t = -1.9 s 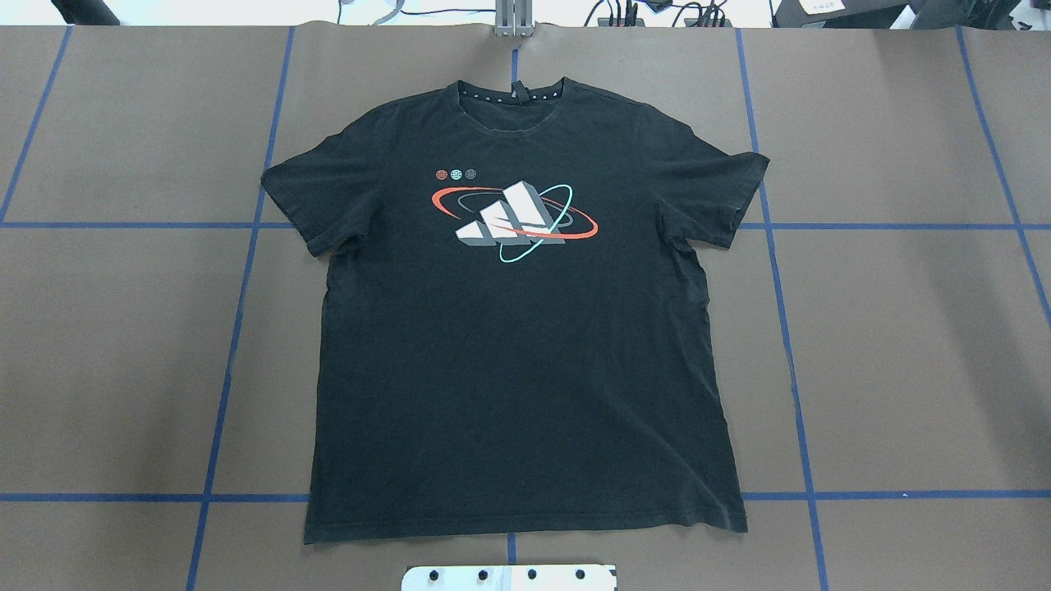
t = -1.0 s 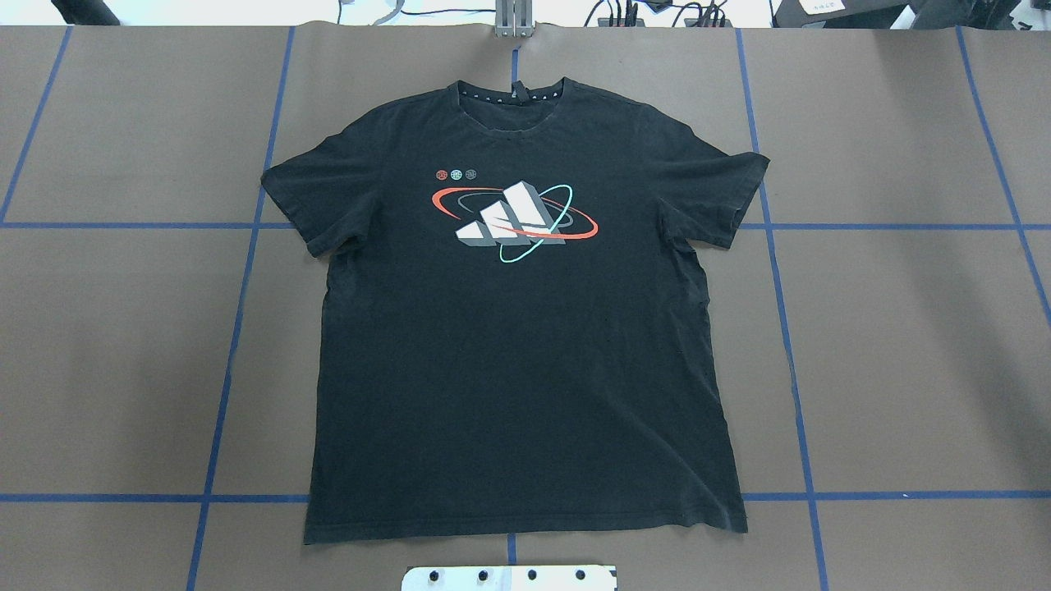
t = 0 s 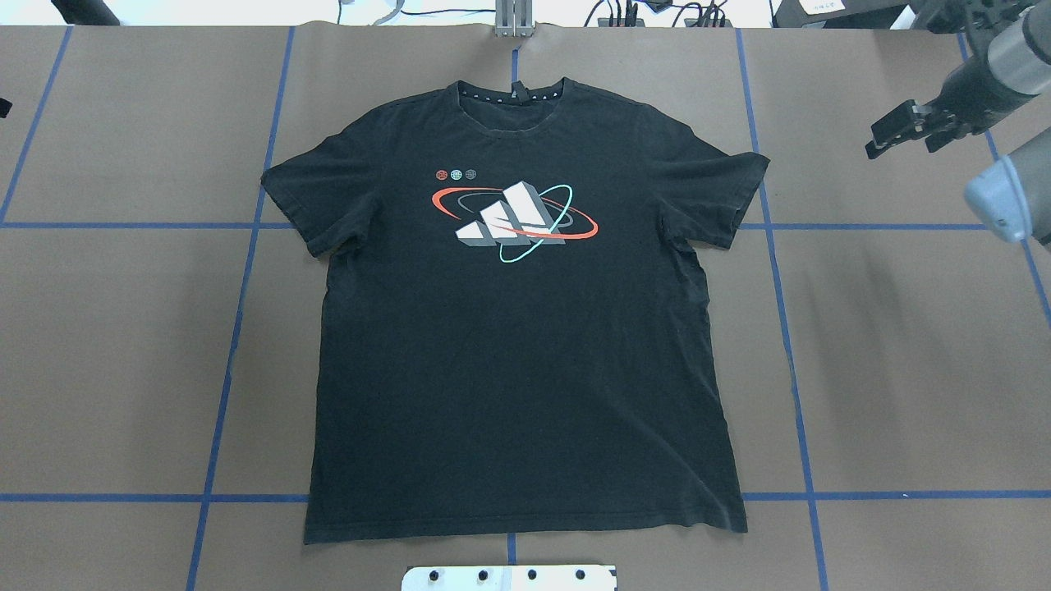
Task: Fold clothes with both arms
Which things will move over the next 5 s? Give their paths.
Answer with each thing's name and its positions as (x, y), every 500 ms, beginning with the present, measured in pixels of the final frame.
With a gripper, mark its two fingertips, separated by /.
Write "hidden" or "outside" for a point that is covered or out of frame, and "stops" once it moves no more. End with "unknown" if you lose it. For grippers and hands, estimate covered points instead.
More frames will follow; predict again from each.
robot's left gripper: outside/(8, 112) (29, 94)/(81, 109) (66, 94)/(115, 101) stops
robot's right gripper: (868, 153)/(924, 147) (794, 150)/(843, 141) (755, 153)/(803, 139) (736, 162)/(780, 146) (739, 166)/(774, 153) (749, 162)/(756, 159) (736, 154)/(736, 154) (698, 147)/(698, 147) (597, 154)/(598, 154) (570, 136)/(571, 136) (572, 131)/(574, 131)

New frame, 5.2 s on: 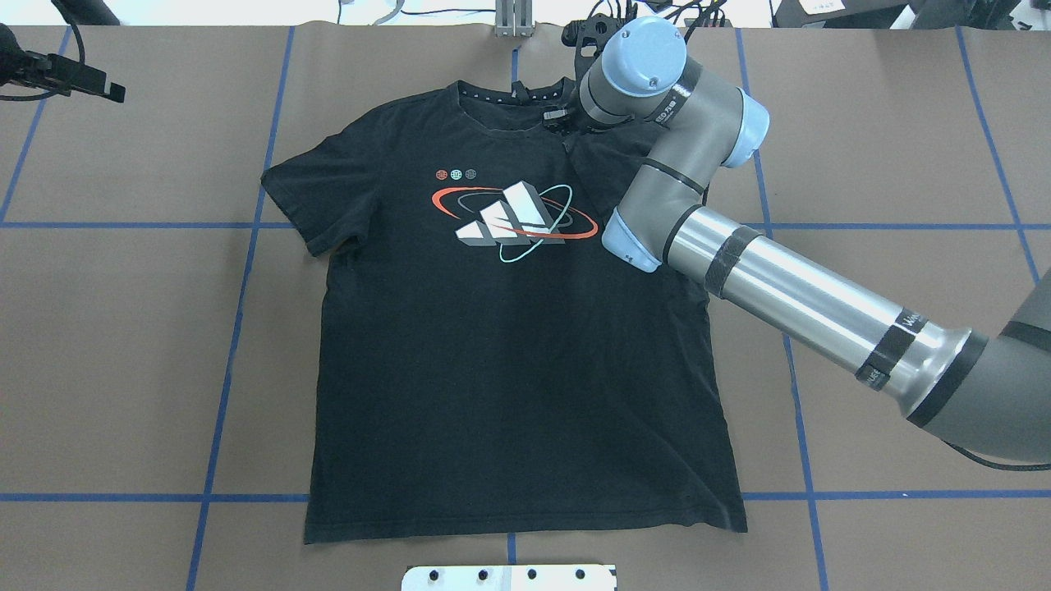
robot's left gripper: (72, 89)/(122, 96) (101, 84)/(152, 93) (202, 114)/(250, 119) (246, 153)/(288, 157) (259, 167)/(292, 171) (263, 168)/(290, 171) (267, 169)/(286, 171) (269, 169)/(283, 171) (276, 168)/(277, 168) (291, 155)/(291, 155) (354, 165)/(354, 165)
robot's right gripper: (567, 131)/(577, 130) (546, 129)/(595, 130) (543, 134)/(598, 138) (540, 136)/(595, 141) (550, 131)/(606, 138) (573, 141)/(629, 148) (577, 140)/(634, 148) (579, 139)/(635, 147) (579, 139)/(636, 148) (582, 140)/(638, 149) (591, 143)/(647, 151)

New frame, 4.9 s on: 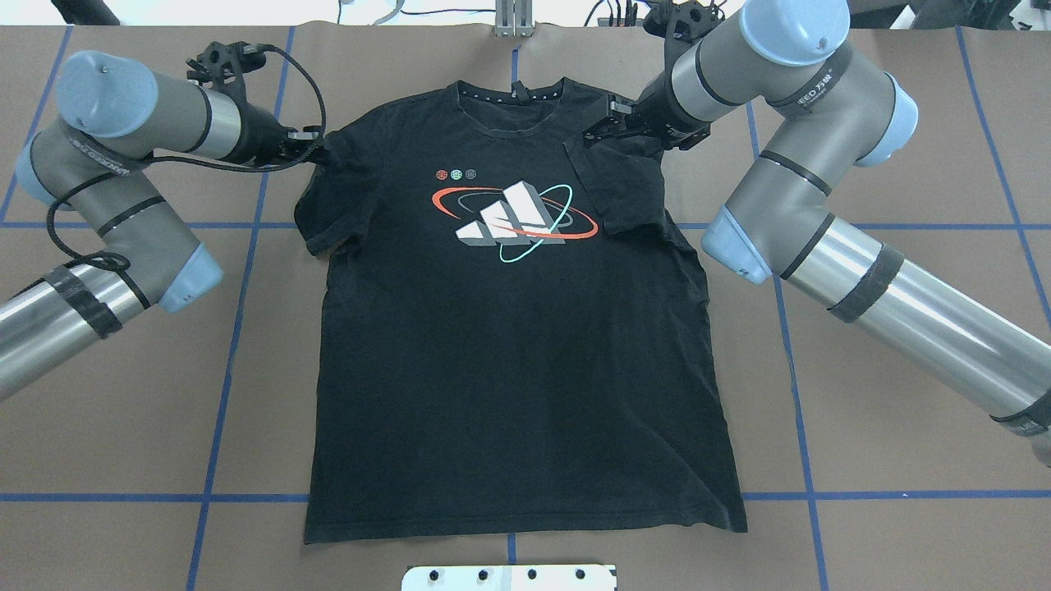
robot's left gripper: (331, 160)/(332, 160) (408, 149)/(408, 149) (457, 127)/(457, 127) (462, 124)/(463, 123) (438, 137)/(470, 116) (378, 186)/(421, 158) (298, 237)/(341, 209) (267, 252)/(310, 223) stops
robot's right gripper: (587, 143)/(643, 151) (598, 143)/(654, 151) (607, 141)/(662, 150) (610, 142)/(666, 150) (611, 143)/(667, 152) (636, 173)/(690, 186) (668, 264)/(723, 281) (683, 397)/(741, 414) (712, 482)/(771, 496) (708, 516)/(767, 527) (707, 521)/(763, 530)

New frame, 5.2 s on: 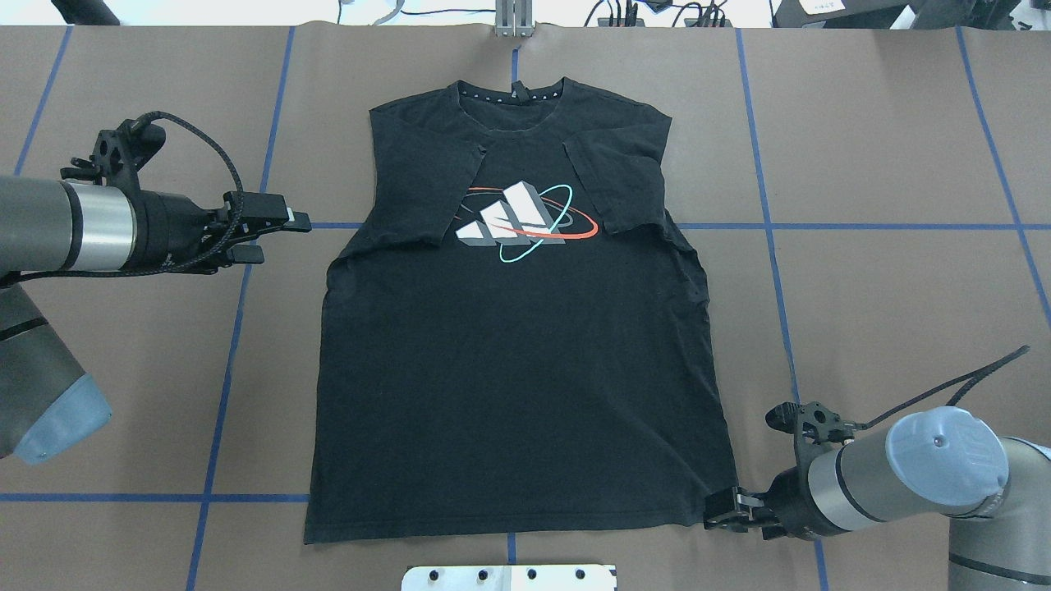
robot's left gripper: (265, 253)/(308, 225) (264, 254)/(307, 226) (260, 256)/(304, 228) (259, 257)/(302, 229) (258, 257)/(301, 230) (258, 257)/(302, 230) (257, 258)/(300, 230) (247, 286)/(290, 260) (249, 397)/(290, 372) (284, 491)/(326, 463) (292, 522)/(336, 495)
robot's right gripper: (707, 521)/(760, 531) (706, 522)/(755, 530) (706, 522)/(750, 530) (713, 526)/(738, 530) (720, 530)/(731, 531) (722, 530)/(729, 531) (723, 526)/(727, 527) (720, 520)/(724, 520) (703, 511)/(707, 512) (694, 511)/(697, 511) (695, 507)/(698, 508)

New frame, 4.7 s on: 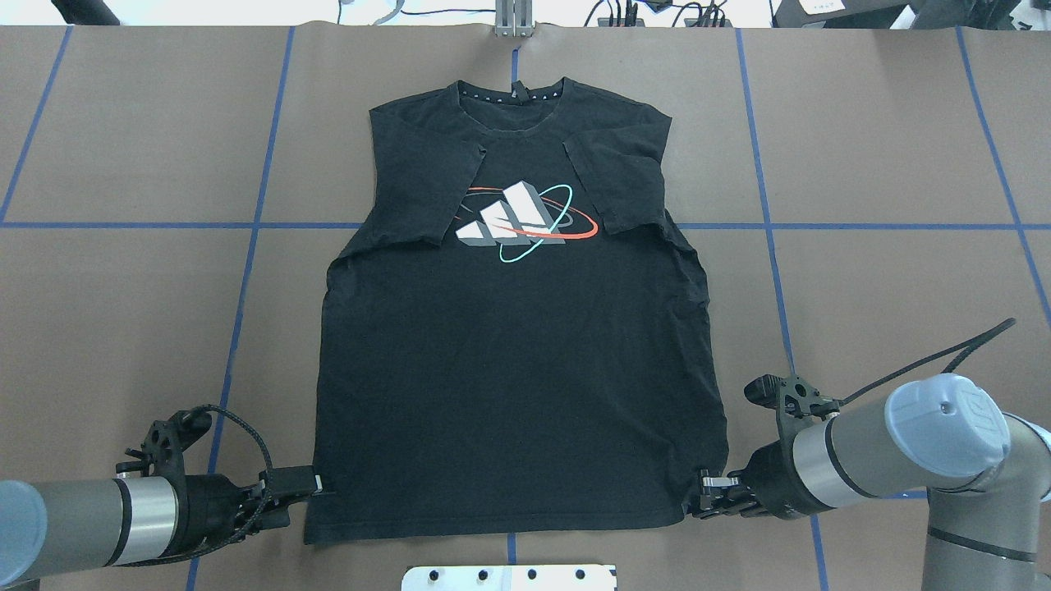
robot's left gripper: (290, 513)/(333, 486) (296, 528)/(340, 502) (306, 534)/(346, 511) (305, 535)/(346, 512) (304, 535)/(345, 512) (302, 535)/(344, 513) (310, 533)/(346, 514) (311, 533)/(346, 514) (303, 534)/(341, 514) (308, 535)/(344, 515) (313, 533)/(341, 518)

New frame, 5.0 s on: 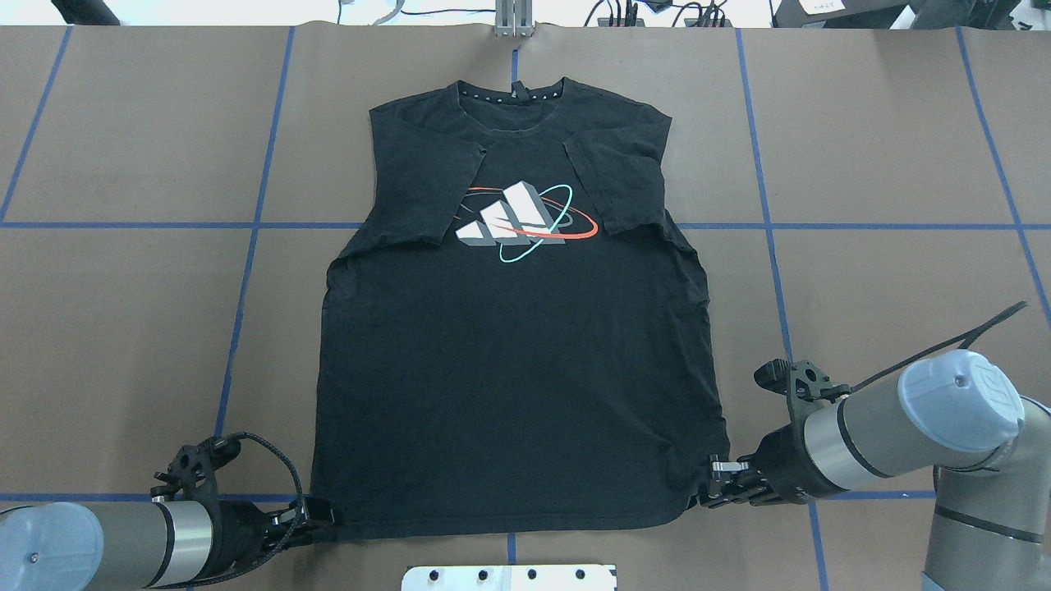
black printed t-shirt: (519, 320) (519, 320) (519, 320) (519, 320) (516, 323) (508, 353) (511, 392) (510, 389) (506, 347) (503, 310) (501, 292)
robot's left gripper: (313, 533)/(341, 518) (312, 534)/(340, 519) (314, 533)/(337, 522) (326, 530)/(327, 529) (325, 528)/(327, 527) (292, 565)/(294, 564) outside outside (269, 452)/(270, 451) (267, 331)/(268, 330) (292, 257)/(293, 256)
robot's right gripper: (702, 498)/(705, 499) (702, 497)/(705, 498) (703, 495)/(706, 496) (703, 497)/(706, 497) (709, 495)/(712, 496) (747, 520)/(750, 520) (791, 582)/(795, 583) (805, 548)/(808, 549) (749, 389)/(752, 391) (731, 280)/(733, 282) (684, 183)/(686, 184)

